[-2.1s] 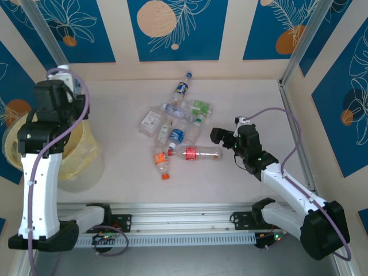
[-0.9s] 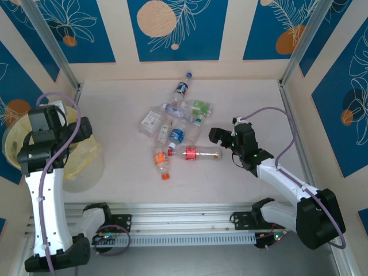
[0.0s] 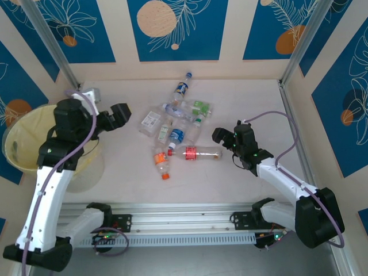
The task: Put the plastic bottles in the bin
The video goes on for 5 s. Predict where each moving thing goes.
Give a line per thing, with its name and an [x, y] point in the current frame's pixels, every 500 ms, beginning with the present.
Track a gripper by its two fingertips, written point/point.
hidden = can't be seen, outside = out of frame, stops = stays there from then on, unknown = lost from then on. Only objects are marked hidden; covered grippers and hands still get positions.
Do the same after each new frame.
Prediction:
orange-label bottle: [161, 161] [161, 161] [161, 161] [161, 161] [161, 161] [161, 161] [159, 158] [158, 145] [155, 128] [139, 110] [104, 100]
robot's left gripper: [109, 113]/[128, 107] [136, 117]/[158, 116] [143, 144]/[163, 141] [150, 163]/[168, 157] [156, 160]/[170, 156] [159, 159]/[168, 157] [156, 154]/[165, 153] [158, 143]/[166, 142] [151, 122]/[159, 121] [142, 108]/[151, 107] [97, 93]/[108, 90]
robot's right gripper: [217, 132]/[234, 139] [216, 131]/[233, 136] [213, 132]/[232, 132] [212, 133]/[230, 132] [211, 133]/[230, 132] [211, 134]/[229, 132] [210, 135]/[229, 133] [210, 136]/[228, 134] [208, 136]/[226, 134] [203, 133]/[220, 130] [200, 129]/[217, 125]

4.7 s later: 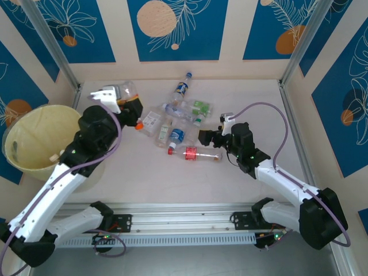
orange-label bottle: [131, 102] [86, 98] [36, 109] [26, 125] hidden hidden hidden hidden hidden hidden hidden
clear bottle with green neck band: [194, 131] [194, 131] [194, 131] [194, 131] [194, 131] [194, 131] [194, 131] [194, 131] [195, 131] [198, 129] [203, 123]
robot's left gripper: [128, 98]/[138, 98] [73, 93]/[85, 89] [31, 110]/[42, 103] [22, 131]/[31, 122] [16, 135]/[36, 114] [33, 128]/[53, 108] [83, 102]/[102, 92] [118, 101]/[135, 97] [138, 106]/[155, 105] [144, 109]/[161, 107] [153, 111]/[169, 110]
robot's right gripper: [201, 130]/[218, 127] [199, 128]/[217, 124] [199, 128]/[216, 124] [198, 126]/[216, 121] [198, 126]/[216, 121] [198, 126]/[216, 122] [201, 120]/[219, 125] [188, 125]/[206, 131] [188, 131]/[205, 137] [194, 136]/[205, 138] [198, 127]/[209, 128]

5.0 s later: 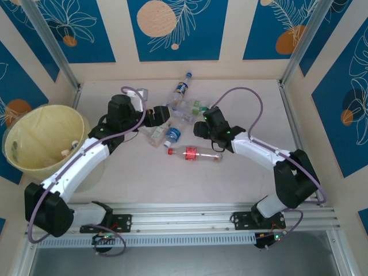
clear bottle with green neck band: [203, 123] [190, 129] [178, 131] [172, 133] [163, 132] [151, 129] [117, 128] [83, 128] [56, 128] hidden hidden
robot's left gripper: [154, 111]/[169, 111] [169, 113]/[183, 112] [168, 116]/[180, 113] [170, 115]/[176, 113] [158, 111]/[164, 109] [142, 106]/[150, 105] [93, 95]/[104, 94] [26, 96]/[38, 89] [26, 117]/[34, 109] [42, 119]/[57, 100] [62, 102]/[82, 87]
robot's right gripper: [198, 127]/[209, 129] [183, 135]/[193, 133] [173, 140]/[181, 137] [169, 143]/[180, 137] [183, 132]/[200, 125] [205, 125]/[224, 128] [206, 125]/[225, 129] [204, 126]/[223, 131] [206, 124]/[225, 129] [207, 126]/[226, 130] [211, 127]/[229, 132]

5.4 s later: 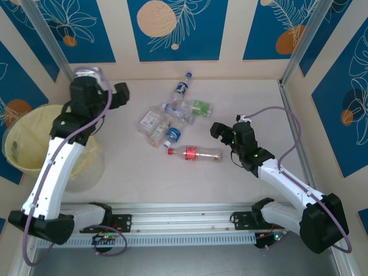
wide clear bottle with white label: [150, 121] [150, 121] [150, 121] [150, 121] [150, 121] [148, 113] [142, 100] [125, 93] [79, 101] [42, 113] [41, 128]
robot's left gripper: [98, 93]/[122, 87] [139, 104]/[161, 107] [143, 107]/[162, 110] [144, 114]/[161, 119] [143, 116]/[159, 121] [143, 114]/[156, 118] [137, 94]/[153, 96] [121, 88]/[138, 91] [71, 99]/[95, 96] [32, 121]/[55, 113] [31, 131]/[60, 119]
robot's right gripper: [216, 125]/[234, 132] [212, 127]/[230, 131] [214, 126]/[232, 130] [217, 128]/[235, 132] [217, 128]/[235, 132] [216, 129]/[234, 133] [215, 126]/[232, 130] [212, 125]/[229, 128] [208, 125]/[225, 127] [201, 125]/[218, 125] [198, 122]/[216, 121]

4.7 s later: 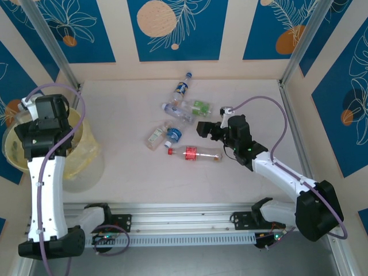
wide clear bottle with white label: [33, 118] [49, 136] [63, 153] [63, 153] [63, 153] [63, 153] [63, 153] [63, 153] [63, 153] [63, 153] hidden
square bottle with pale label: [158, 136] [158, 136] [158, 136] [158, 136] [158, 136] [158, 136] [157, 134] [156, 130] [155, 123] [151, 116] [141, 107]
robot's left gripper: [24, 130]/[47, 121] [38, 126]/[66, 114] [70, 109]/[94, 100] [129, 103]/[151, 104] [146, 114]/[166, 119] [150, 130]/[165, 138] [153, 132]/[163, 138] [150, 130]/[158, 135] [150, 124]/[159, 128] [153, 115]/[162, 118] [146, 107]/[156, 109]
robot's right gripper: [200, 123]/[217, 123] [200, 123]/[217, 123] [202, 124]/[220, 125] [204, 127]/[223, 129] [207, 127]/[226, 129] [208, 127]/[227, 130] [209, 127]/[228, 130] [209, 127]/[228, 130] [206, 129]/[224, 130] [187, 136]/[203, 129] [181, 134]/[197, 126]

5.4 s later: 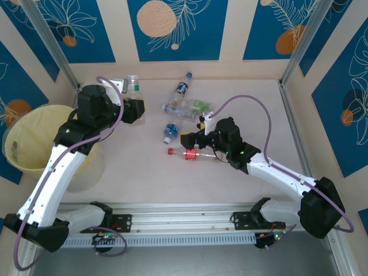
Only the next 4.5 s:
square bottle with pale label: [134, 101] [87, 97] [49, 106] [22, 144] hidden hidden hidden [41, 155] stops
robot's left gripper: [131, 100]/[142, 102] [84, 101]/[99, 99] [45, 116]/[60, 110] [21, 155]/[33, 145] [12, 158]/[36, 140] [30, 144]/[53, 124] [82, 112]/[103, 102] [137, 103]/[160, 103] [159, 112]/[179, 114] [168, 121]/[185, 125]
robot's right gripper: [181, 134]/[197, 125] [179, 133]/[195, 125] [177, 132]/[193, 124] [172, 128]/[188, 119] [172, 129]/[188, 120] [178, 123]/[196, 120] [188, 126]/[207, 129] [197, 125]/[216, 129] [217, 135]/[234, 145] [218, 137]/[235, 148]

